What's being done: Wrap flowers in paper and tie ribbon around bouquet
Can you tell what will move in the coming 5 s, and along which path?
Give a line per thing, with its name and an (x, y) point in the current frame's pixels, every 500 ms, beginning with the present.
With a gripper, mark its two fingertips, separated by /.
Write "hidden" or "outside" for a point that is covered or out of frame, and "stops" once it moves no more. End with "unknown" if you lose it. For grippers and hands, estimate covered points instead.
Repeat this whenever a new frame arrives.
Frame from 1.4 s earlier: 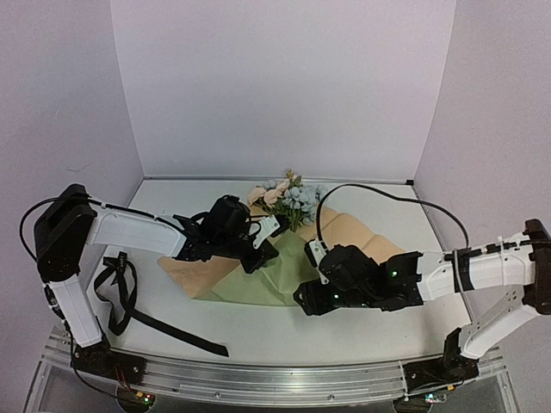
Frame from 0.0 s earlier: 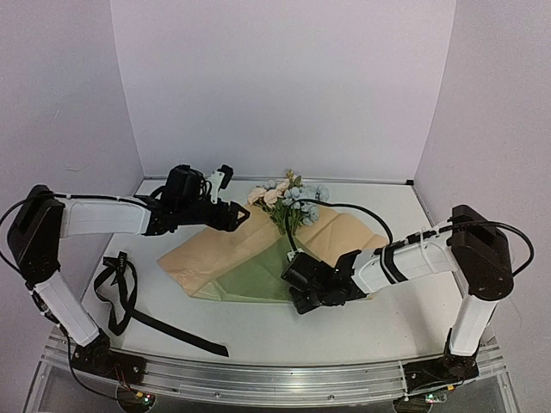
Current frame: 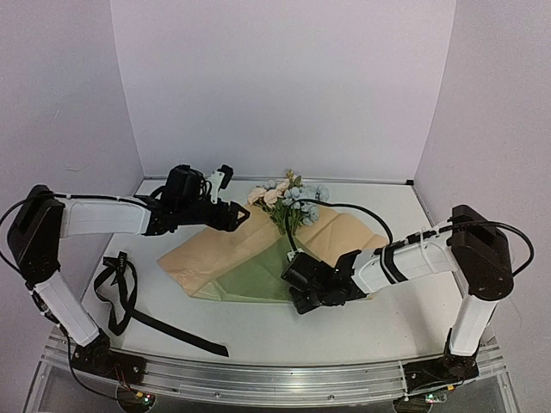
left gripper: (250, 213)/(247, 217) (251, 245)/(249, 249) (253, 277)/(250, 281) (245, 291)/(243, 296) (232, 294)/(229, 298) (220, 295)/(216, 299) (208, 295)/(204, 299) (197, 293)/(193, 298) (186, 287)/(182, 291) (182, 280)/(178, 284) (184, 277)/(180, 282)
right gripper: (289, 290)/(294, 298) (295, 291)/(300, 298) (301, 291)/(306, 298) (310, 293)/(314, 299) (321, 294)/(325, 300) (333, 295)/(337, 300) (346, 295)/(351, 300) (344, 291)/(348, 296) (301, 278)/(306, 284) (265, 273)/(270, 277) (245, 274)/(250, 278)

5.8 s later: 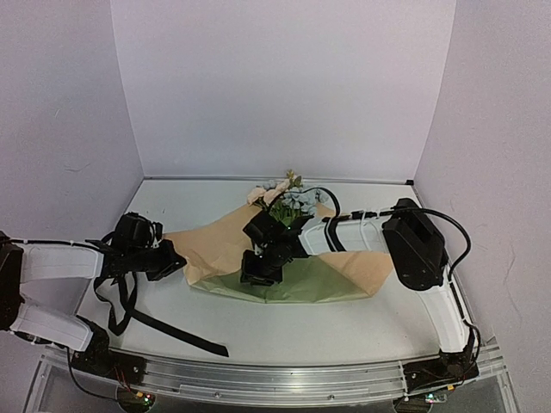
green and peach wrapping paper: (284, 257) (285, 257) (286, 256) (288, 254) (291, 252) (304, 255) (311, 257) stops
left gripper: (187, 261)/(184, 265) (188, 260)/(185, 264) (190, 256)/(187, 260) (193, 248)/(191, 252) (200, 237)/(198, 241) (235, 225)/(233, 229) (293, 234)/(290, 238) (294, 243)/(291, 248) (288, 246)/(285, 250) (281, 245)/(278, 250) (281, 247)/(277, 251)
right gripper: (240, 279)/(245, 282) (237, 277)/(242, 281) (237, 279)/(241, 283) (240, 289)/(245, 293) (242, 293)/(246, 298) (284, 265)/(288, 269) (325, 281)/(330, 286) (307, 238)/(322, 254) (291, 220)/(306, 240) (283, 221)/(293, 234) (289, 225)/(296, 231)

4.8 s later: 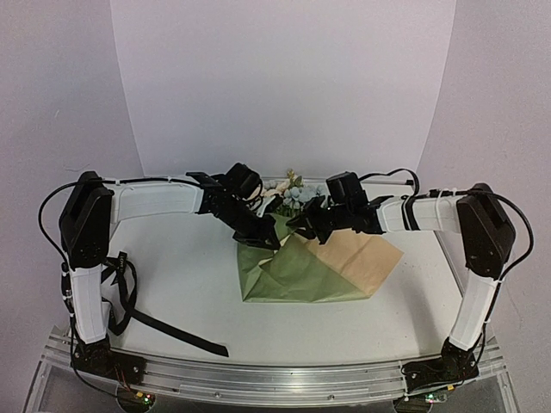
left gripper: (281, 245)/(278, 250) (281, 249)/(276, 254) (275, 261)/(272, 265) (274, 271)/(272, 275) (275, 280)/(272, 285) (276, 289)/(273, 293) (280, 290)/(278, 293) (298, 282)/(296, 287) (307, 287)/(304, 291) stops
right gripper: (286, 224)/(294, 231) (295, 227)/(298, 231) (298, 220)/(301, 224) (305, 224)/(309, 228) (313, 229)/(317, 234) (320, 235)/(327, 239) (328, 244)/(347, 250) (353, 276)/(375, 289) (352, 282)/(368, 295) (357, 278)/(367, 288) (361, 274)/(365, 281)

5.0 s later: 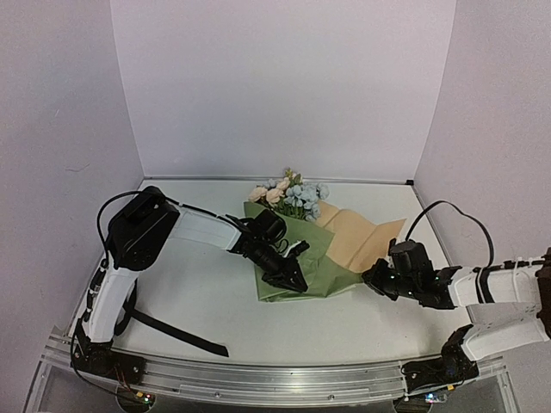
left gripper: (308, 287)/(305, 292) (310, 284)/(308, 289) (312, 279)/(309, 283) (275, 262)/(272, 266) (259, 257)/(255, 261) (272, 270)/(269, 274) (282, 285)/(279, 289) (287, 286)/(285, 290) (301, 278)/(298, 283) (308, 276)/(305, 280) (311, 277)/(309, 281)
right gripper: (362, 274)/(365, 281) (358, 272)/(362, 280) (359, 272)/(362, 280) (360, 277)/(361, 283) (359, 280)/(360, 285) (357, 279)/(358, 284) (355, 278)/(356, 283) (353, 275)/(355, 281) (352, 272)/(354, 278) (347, 266)/(350, 271) (340, 258)/(343, 263)

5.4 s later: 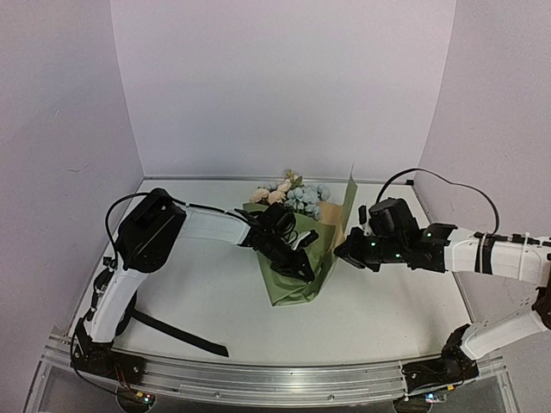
green and peach wrapping paper: (303, 245) (304, 247) (306, 249) (306, 249) (305, 249) (301, 249) (293, 250) (289, 252) stops
left gripper: (314, 278)/(312, 281) (320, 287)/(317, 291) (324, 296)/(320, 301) (320, 300)/(317, 305) (300, 283)/(298, 287) (263, 259)/(260, 264) (269, 264)/(266, 268) (265, 253)/(260, 259) (264, 234)/(255, 242) (268, 229)/(258, 237) (268, 232)/(263, 237)
right gripper: (334, 250)/(337, 256) (341, 256)/(344, 262) (347, 262)/(351, 268) (348, 263)/(351, 269) (348, 263)/(351, 268) (337, 258)/(341, 263) (305, 260)/(308, 264) (287, 273)/(290, 277) (283, 275)/(286, 279) (281, 276)/(284, 280) (282, 280)/(285, 284)

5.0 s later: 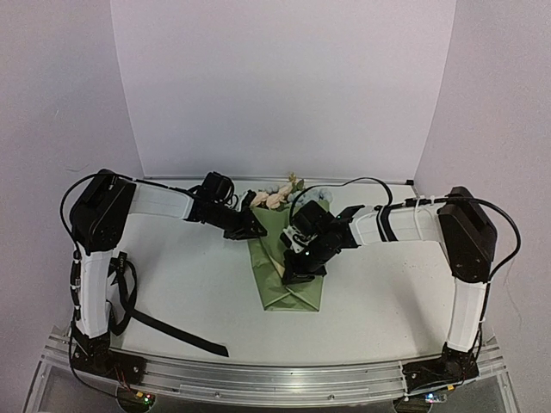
green and peach wrapping paper: (288, 253) (287, 253) (284, 253) (281, 254) stops
left gripper: (268, 232)/(263, 237) (262, 236)/(258, 240) (256, 242)/(253, 247) (250, 249)/(247, 253) (248, 251)/(246, 256) (248, 253)/(246, 256) (253, 249)/(250, 253) (265, 252)/(260, 257) (264, 287)/(262, 292) (263, 289)/(261, 294) (263, 292)/(260, 296)
right gripper: (282, 280)/(285, 284) (279, 282)/(293, 284) (284, 283)/(297, 287) (288, 283)/(301, 289) (288, 294)/(301, 300) (279, 295)/(288, 300) (271, 294)/(275, 299) (269, 294)/(275, 299) (273, 290)/(278, 294) (284, 273)/(289, 279) (296, 257)/(301, 263)

